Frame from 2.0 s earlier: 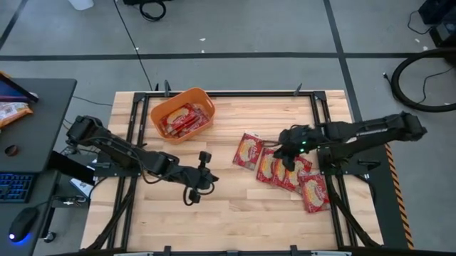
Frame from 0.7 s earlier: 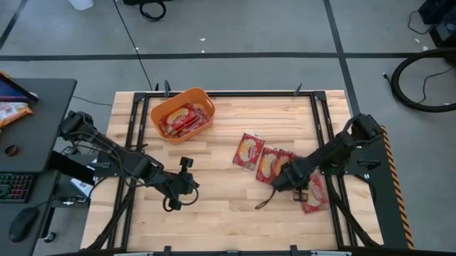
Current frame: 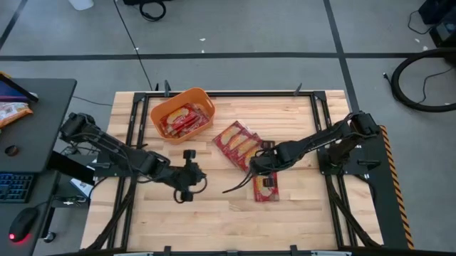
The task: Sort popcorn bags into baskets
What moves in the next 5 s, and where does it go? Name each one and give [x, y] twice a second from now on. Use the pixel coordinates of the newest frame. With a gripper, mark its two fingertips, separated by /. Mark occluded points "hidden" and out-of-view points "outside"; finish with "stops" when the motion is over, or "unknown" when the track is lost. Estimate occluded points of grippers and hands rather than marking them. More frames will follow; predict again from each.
red popcorn bag: [239, 146] [239, 146] [239, 146] [239, 145] [239, 145] [240, 146] [238, 145] [218, 137] [196, 124] [188, 115] [181, 113]
red popcorn bag: [247, 151] [247, 151] [247, 151] [247, 151] [247, 151] [249, 153] [254, 156] stops
red popcorn bag: [256, 159] [256, 159] [256, 159] [258, 159] [259, 160] [261, 161] [266, 164] stops
red popcorn bag: [266, 185] [266, 185] [266, 185] [267, 185] [268, 185] [270, 186] [273, 189] [275, 191] stops
robot's left gripper: [206, 175]/[206, 176] [218, 161]/[219, 168] [225, 147]/[228, 154] [229, 140]/[232, 146] [230, 145]/[233, 150] [233, 150]/[234, 153] [234, 151]/[234, 151] [210, 136]/[210, 136] [186, 120]/[186, 120] [179, 114]/[179, 114] [170, 110]/[170, 110]
robot's right gripper: [262, 167]/[262, 164] [266, 169]/[267, 166] [267, 158]/[267, 155] [274, 152]/[274, 149] stops

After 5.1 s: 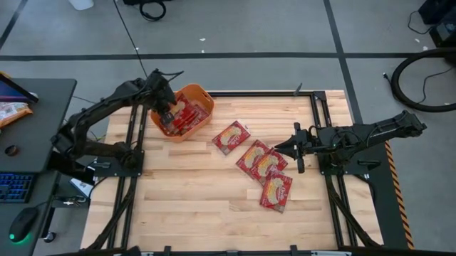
red popcorn bag: [232, 137] [232, 137] [232, 137] [232, 137] [232, 137] [232, 137] [232, 136] [231, 135] [228, 132] [221, 128] [201, 117]
robot's left gripper: [170, 110]/[170, 110] [169, 113]/[169, 113] [158, 103]/[161, 107] [190, 116]/[192, 121] [216, 131]/[218, 139] [228, 136]/[231, 145] [232, 142]/[235, 150] [228, 144]/[229, 149] [225, 146]/[226, 147] [214, 135]/[214, 136] [193, 126]/[193, 127]
robot's right gripper: [275, 150]/[275, 147] [275, 150]/[275, 147] [275, 150]/[275, 147] [275, 150]/[275, 147] [274, 150]/[274, 147] [274, 150]/[274, 147] [274, 150]/[274, 147] [274, 150]/[274, 147] [273, 148]/[273, 145] [281, 149]/[280, 146] [286, 150]/[285, 147]

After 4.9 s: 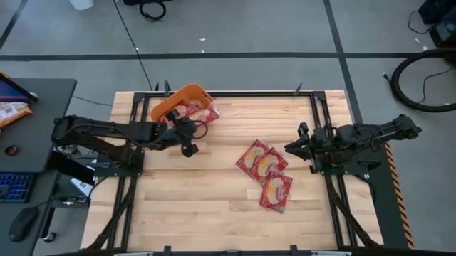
red popcorn bag: [202, 117] [194, 114] [189, 114] [186, 114] stops
red popcorn bag: [254, 157] [254, 157] [254, 157] [254, 157] [254, 157] [254, 157] [254, 157] [254, 157] [253, 153] [252, 147] [251, 140]
red popcorn bag: [269, 166] [269, 166] [269, 166] [269, 166] [269, 166] [269, 166] [269, 166] [269, 166] [266, 163] [261, 157] [257, 151]
red popcorn bag: [276, 192] [276, 192] [276, 192] [276, 192] [276, 192] [276, 192] [276, 192] [276, 192] [269, 187] [258, 180] [246, 172]
robot's left gripper: [196, 126]/[196, 127] [184, 123]/[185, 124] [175, 120]/[177, 121] [185, 119]/[188, 124] [202, 138]/[203, 145] [204, 153]/[203, 160] stops
robot's right gripper: [285, 150]/[284, 147] [290, 152]/[289, 149] [291, 155]/[290, 153] [290, 152]/[289, 149] [280, 146]/[280, 144] [267, 158]/[267, 155] [263, 169]/[263, 166] [278, 187]/[278, 185] [274, 193]/[274, 191] [243, 174]/[243, 173] [246, 183]/[244, 177]

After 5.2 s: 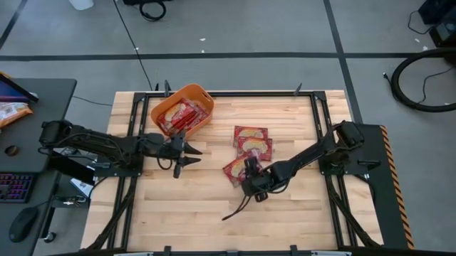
red popcorn bag: [242, 169] [243, 169] [238, 168] [223, 154] [207, 134] [195, 116] [183, 117] [177, 115] stops
robot's left gripper: [203, 154]/[202, 160] [199, 149]/[199, 156] [195, 150]/[194, 156] [190, 146]/[189, 152] [185, 149]/[184, 156] [181, 171]/[177, 177] [179, 175]/[175, 182] [179, 175]/[176, 181] [180, 171]/[178, 178] [180, 172]/[178, 178] [181, 168]/[179, 174]
robot's right gripper: [247, 184]/[244, 175] [249, 182]/[248, 176] [245, 177]/[245, 176] [230, 161]/[230, 161] [212, 140]/[212, 139] [203, 122]/[203, 122] [191, 121]/[191, 121] [180, 118]/[180, 117] [180, 118]/[179, 113] [206, 119]/[205, 112] [241, 136]/[242, 130]

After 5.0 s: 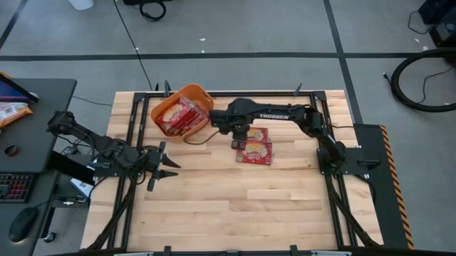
red popcorn bag: [254, 152] [254, 152] [256, 155] [253, 151] [241, 146] [225, 142] [214, 141] stops
robot's right gripper: [241, 136]/[242, 130] [253, 143]/[253, 137] [257, 148]/[257, 144] [256, 146]/[256, 145] [237, 130]/[237, 130] [217, 122]/[217, 122] [210, 124]/[210, 122] [215, 148]/[214, 140] [215, 156]/[214, 147] [218, 151]/[216, 142] [214, 153]/[212, 144]

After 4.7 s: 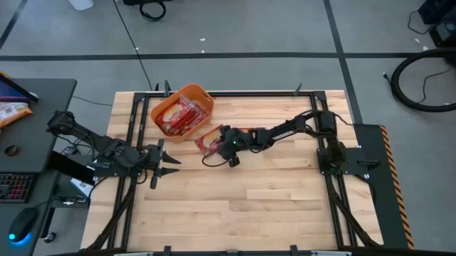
red popcorn bag: [213, 141] [212, 139] [209, 137] [203, 132] [189, 118] [180, 113] stops
robot's right gripper: [217, 152]/[215, 143] [216, 150]/[214, 143] [217, 148]/[217, 148] [205, 138]/[205, 138] [195, 124]/[195, 124] [183, 114]/[183, 114] [180, 117]/[179, 116] [187, 114]/[186, 109] [223, 127]/[222, 121] [239, 145]/[238, 139] [245, 149]/[245, 144]

